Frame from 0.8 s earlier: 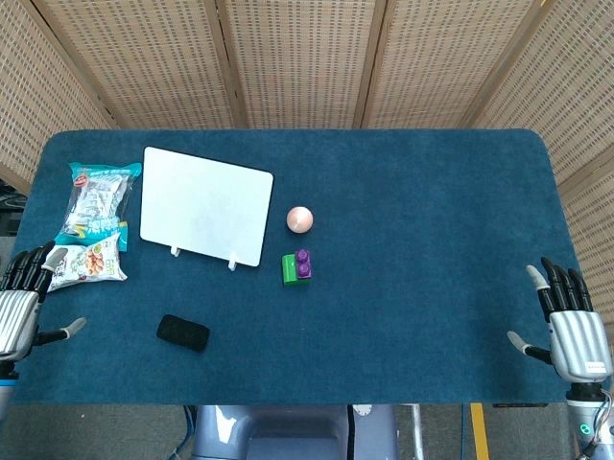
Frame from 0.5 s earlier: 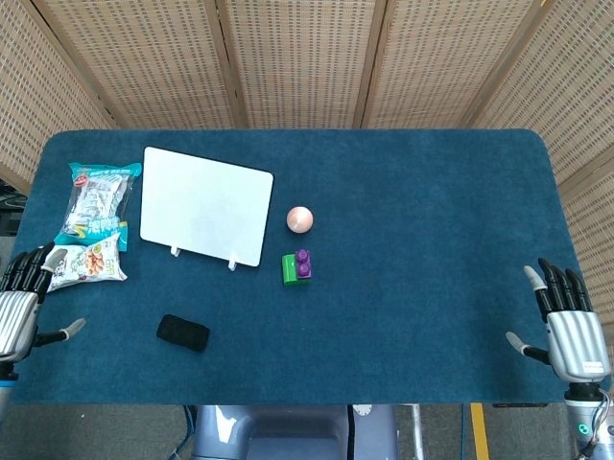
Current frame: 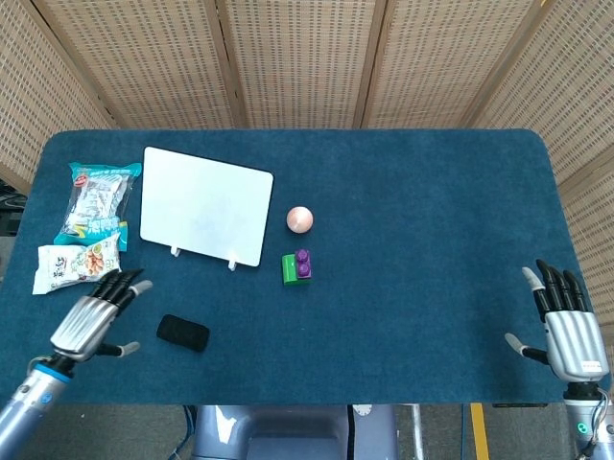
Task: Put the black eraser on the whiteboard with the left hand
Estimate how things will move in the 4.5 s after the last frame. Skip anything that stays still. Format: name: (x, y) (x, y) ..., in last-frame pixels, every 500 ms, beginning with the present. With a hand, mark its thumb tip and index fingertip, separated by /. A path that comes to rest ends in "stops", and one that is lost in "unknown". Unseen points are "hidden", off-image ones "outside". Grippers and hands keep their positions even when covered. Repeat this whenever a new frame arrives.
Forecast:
black eraser: (183, 333) (183, 333) (179, 326) (173, 283) (176, 221) (180, 198) (180, 199) (185, 197) stops
left robot hand: (137, 345)/(150, 284) (184, 355)/(201, 315) (190, 349)/(205, 316) (186, 303)/(196, 273) (192, 239)/(197, 208) (196, 216)/(198, 182) (196, 216)/(195, 177) (201, 214)/(191, 157) (182, 228)/(167, 166) (153, 250)/(135, 183)

